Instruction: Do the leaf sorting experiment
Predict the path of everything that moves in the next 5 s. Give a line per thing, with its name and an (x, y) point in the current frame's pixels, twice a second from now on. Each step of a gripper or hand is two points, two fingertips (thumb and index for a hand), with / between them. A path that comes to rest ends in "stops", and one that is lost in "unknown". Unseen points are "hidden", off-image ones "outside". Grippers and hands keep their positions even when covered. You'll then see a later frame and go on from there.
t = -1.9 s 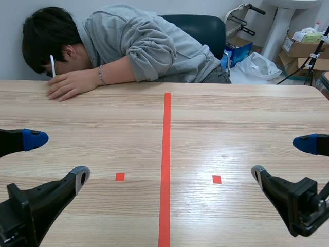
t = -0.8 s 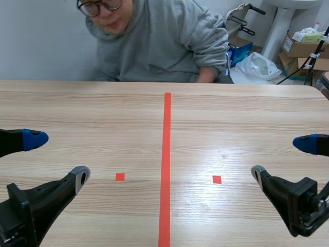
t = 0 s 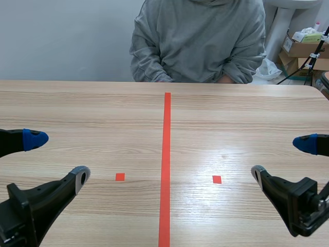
green leaf cutout on toy brick base: hidden (165, 69) (165, 92) (166, 115) (166, 133) stops
hand on the left: (166, 85)/(162, 89) (170, 64)/(167, 75) outside outside (162, 15)/(154, 18) (177, 130)/(161, 136) (171, 97)/(164, 103) outside outside outside outside
robot's right gripper: (262, 165)/(302, 142) (262, 166)/(302, 143) (262, 166)/(302, 143) (261, 166)/(301, 143) (261, 166)/(301, 143) (261, 166)/(301, 143) (262, 167)/(301, 144) (262, 171)/(302, 146) (265, 135)/(304, 110) (203, 138)/(226, 117) (157, 139)/(177, 117)

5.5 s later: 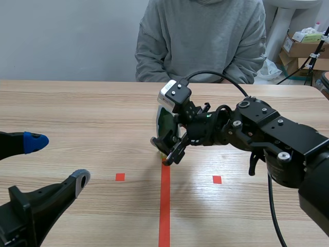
green leaf cutout on toy brick base: (168, 132) (170, 132) (174, 129) (222, 110) (262, 89) (271, 110) (273, 114) stops
robot's right gripper: (154, 136)/(168, 122) (161, 129)/(162, 128) (168, 123)/(168, 123) (225, 101)/(225, 101) (262, 82)/(263, 82) (274, 102)/(274, 102) (274, 108)/(288, 107) (269, 110)/(294, 106) (262, 118)/(289, 112) (266, 154)/(297, 142) (252, 157)/(279, 142)

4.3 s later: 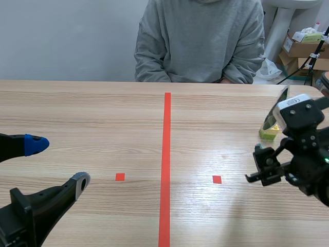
yellow leaf cutout on purple brick base: hidden hidden (173, 81) (171, 102) (169, 122) (168, 139) stops
robot's right gripper: (265, 144)/(295, 135) (255, 165)/(283, 149) (252, 146)/(278, 131) (253, 150)/(279, 134) (253, 153)/(280, 137) (254, 154)/(280, 139) (254, 154)/(280, 139) (253, 153)/(279, 139) (253, 154)/(279, 139) (254, 159)/(280, 144) (254, 159)/(280, 144)

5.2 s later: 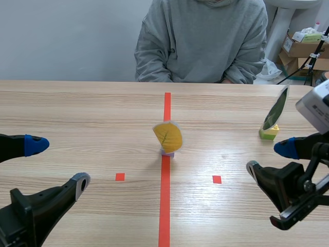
yellow leaf cutout on purple brick base: (168, 139) (168, 139) (168, 139) (168, 139) (168, 139) (168, 139) (167, 140) (181, 138) (239, 136) (299, 132) (293, 134)
robot's right gripper: (255, 162)/(281, 147) (257, 167)/(289, 147) (244, 154)/(271, 133) (198, 146)/(217, 126) (161, 149)/(180, 130) (160, 146)/(176, 130) (166, 138)/(169, 136) (181, 128)/(182, 128) (246, 131)/(246, 131) (308, 125)/(308, 125) (299, 129)/(299, 129)

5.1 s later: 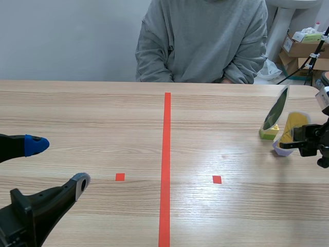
yellow leaf cutout on purple brick base: (291, 134) (292, 138) (292, 140) (290, 144) stops
hand on the left: outside outside outside outside outside outside (162, 138)/(167, 162) (163, 138)/(165, 163) (159, 125)/(142, 147) (164, 82)/(157, 85) outside
robot's right gripper: (298, 129)/(299, 129) (285, 133)/(313, 131) (270, 140)/(306, 135) (259, 177)/(297, 155) (248, 175)/(290, 145) stops

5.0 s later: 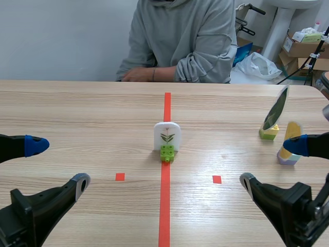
white plant picture tile on green brick: (167, 141) (167, 141) (167, 141) (167, 141) (167, 141) (167, 141) (167, 141) (167, 141) (167, 142) (165, 142) (138, 134)
hand on the right: (125, 76)/(121, 82) outside outside (138, 82)/(134, 86) (145, 82)/(141, 86) outside outside outside outside outside outside
robot's left gripper: (47, 147)/(83, 175) (47, 147)/(83, 175) (47, 147)/(83, 175) (47, 155)/(82, 184) (64, 127)/(93, 153) (114, 131)/(134, 154) (151, 123)/(172, 145) (159, 125)/(177, 143) (166, 128)/(173, 134) (173, 132)/(174, 133) (146, 120)/(146, 121)

